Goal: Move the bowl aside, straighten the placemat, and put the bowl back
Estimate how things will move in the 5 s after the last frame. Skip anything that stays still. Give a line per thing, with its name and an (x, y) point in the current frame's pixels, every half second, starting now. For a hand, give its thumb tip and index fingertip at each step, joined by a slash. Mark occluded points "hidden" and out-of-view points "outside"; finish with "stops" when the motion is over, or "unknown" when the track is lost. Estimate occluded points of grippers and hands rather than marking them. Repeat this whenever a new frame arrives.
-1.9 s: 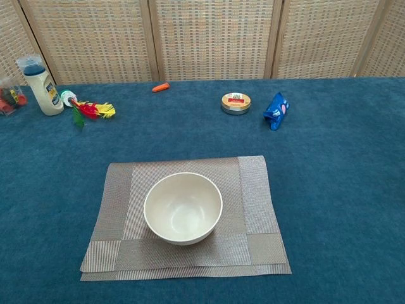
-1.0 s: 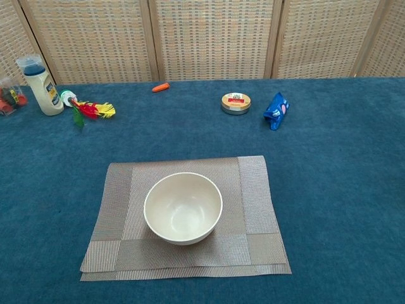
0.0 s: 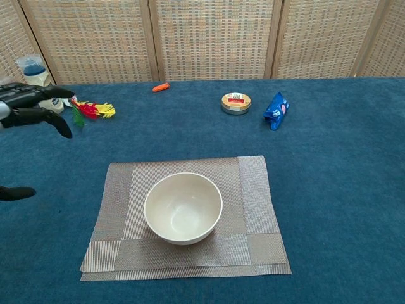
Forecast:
cream bowl: (183, 208) (183, 208) (183, 208) (186, 207) (192, 201) (164, 197) (118, 166) (67, 142) (32, 136) (25, 147) (17, 156)
left robot hand: (34, 192)/(70, 136) (106, 220)/(135, 181) (134, 235)/(158, 204) (153, 235)/(172, 214) (156, 203)/(169, 206) (138, 179)/(150, 184) (92, 138)/(106, 144) (39, 115)/(55, 120) (5, 112)/(19, 117) (0, 140)/(12, 141) outside

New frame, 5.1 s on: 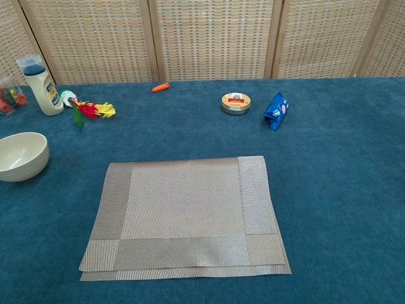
beige woven placemat: (186, 218) (186, 218) (186, 218) (186, 218) (186, 218) (188, 217) (188, 217) (188, 217) (187, 217) (183, 206) (187, 168)
left robot hand: outside outside (40, 236)/(55, 207) (72, 268)/(89, 246) (78, 269)/(90, 253) (92, 265)/(103, 256) (99, 258)/(106, 257) (100, 248)/(106, 251) (99, 198)/(105, 201) (110, 112)/(116, 111) (109, 60)/(116, 56)

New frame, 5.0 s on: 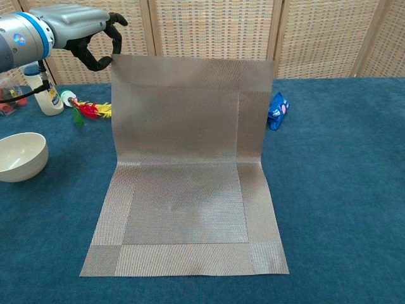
beige woven placemat: (187, 168) (180, 183) (179, 186) (179, 186) (179, 186) (179, 186) (179, 186) (179, 186) (179, 186) (178, 184) (177, 182)
left robot hand: (109, 60)/(116, 56) (98, 84)/(115, 46) (72, 93)/(91, 38) outside outside outside outside outside outside outside outside
right robot hand: outside outside outside outside (404, 196)/(397, 106) (328, 252)/(277, 160) (299, 263)/(258, 184) (289, 270)/(252, 191) (273, 270)/(244, 196) (263, 251)/(240, 186) (261, 229)/(240, 188)

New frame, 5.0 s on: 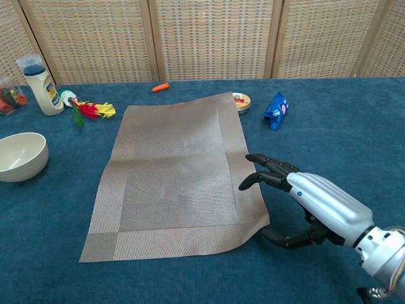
beige woven placemat: (177, 182) (175, 181) (175, 180) (177, 179) (188, 181) (224, 188) (247, 185) (253, 171) (270, 163) (264, 170) (264, 170)
right robot hand: (261, 229)/(240, 188) (255, 222)/(249, 203) (258, 213)/(252, 207) (264, 212)/(260, 208) (287, 200)/(282, 196) (342, 181)/(337, 177) (366, 155)/(359, 151) (356, 107)/(348, 104) (373, 94)/(362, 77) (396, 115)/(380, 51) outside

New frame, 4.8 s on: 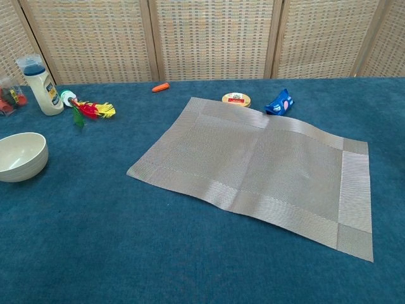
beige woven placemat: (264, 170) (264, 170) (264, 170) (264, 170) (264, 170) (264, 170) (264, 170) (265, 170) (266, 171) (256, 176) (243, 185)
left robot hand: outside (0, 127)/(25, 56) (43, 148)/(75, 81) (82, 162)/(114, 103) (109, 171)/(141, 116) (128, 179)/(160, 127) (132, 175)/(163, 132) (141, 163)/(168, 135) (147, 157)/(156, 150) (136, 160)/(141, 158) (122, 182)/(127, 181)

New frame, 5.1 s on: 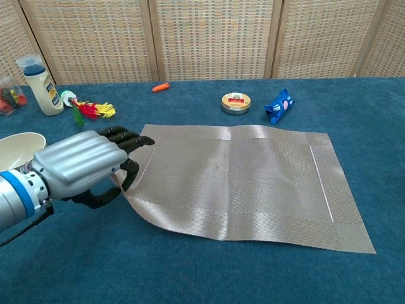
cream bowl: (15, 157) (15, 157) (15, 157) (15, 157) (15, 157) (15, 157) (15, 157) (18, 155) (21, 153) (27, 148) (46, 132)
beige woven placemat: (240, 187) (232, 195) (223, 201) (216, 203) stops
left robot hand: (118, 190)/(124, 189) (105, 215)/(111, 215) (89, 224)/(96, 225) (56, 217)/(111, 147) (0, 190)/(23, 124) outside (0, 172)/(0, 152) (0, 172)/(1, 158) (0, 171)/(3, 163) (3, 163)/(6, 153) (19, 148)/(24, 137)

